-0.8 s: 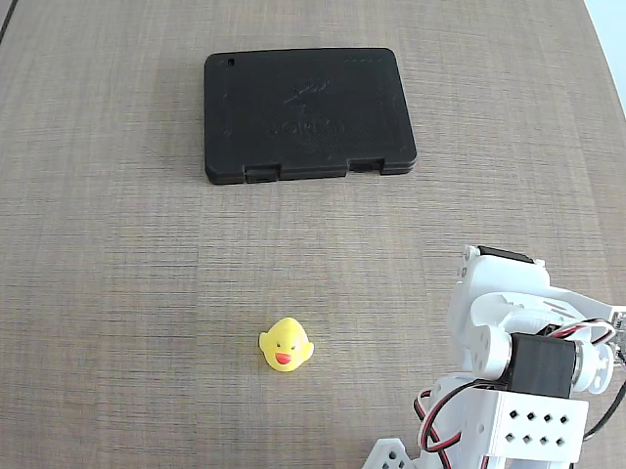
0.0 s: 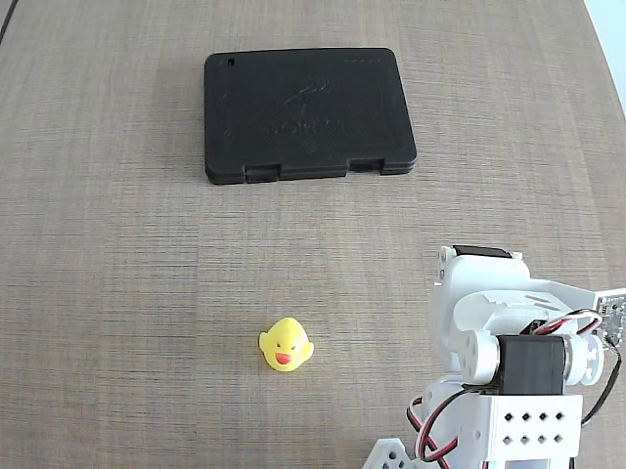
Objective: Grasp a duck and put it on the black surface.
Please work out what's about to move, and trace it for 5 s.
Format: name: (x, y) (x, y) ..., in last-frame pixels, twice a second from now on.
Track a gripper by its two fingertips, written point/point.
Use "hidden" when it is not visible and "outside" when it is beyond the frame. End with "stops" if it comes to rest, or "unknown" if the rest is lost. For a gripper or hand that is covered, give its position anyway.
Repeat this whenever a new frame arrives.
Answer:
yellow rubber duck: (286, 345) (286, 345) (286, 345) (283, 347) (280, 348) (280, 349) (280, 349) (269, 355) (279, 362) (287, 293) (333, 200)
gripper: (449, 277)/(449, 275) (440, 230)/(444, 193) (351, 266)/(337, 230) (292, 334)/(266, 306) (296, 341)/(270, 315) (287, 349)/(255, 330) (286, 350)/(252, 334) (286, 365)/(252, 352) (286, 364)/(271, 359) (288, 355)/(274, 350) (358, 197)/(349, 184)

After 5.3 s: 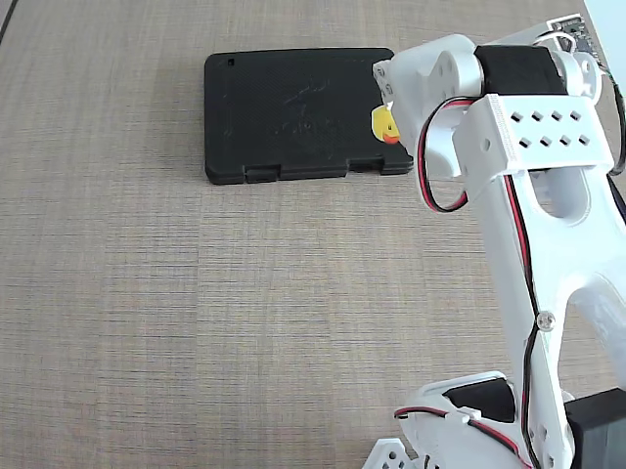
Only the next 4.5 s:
yellow rubber duck: (393, 123) (327, 88) (299, 105) (307, 97) (309, 92) (310, 88) stops
gripper: (404, 128)/(398, 114) (333, 96)/(328, 83) (307, 118)/(302, 107) (325, 107)/(320, 96) (326, 106)/(314, 78) (360, 106)/(350, 80) (460, 133)/(459, 131) (474, 212)/(474, 212) (472, 242)/(472, 242) (467, 255)/(467, 255)

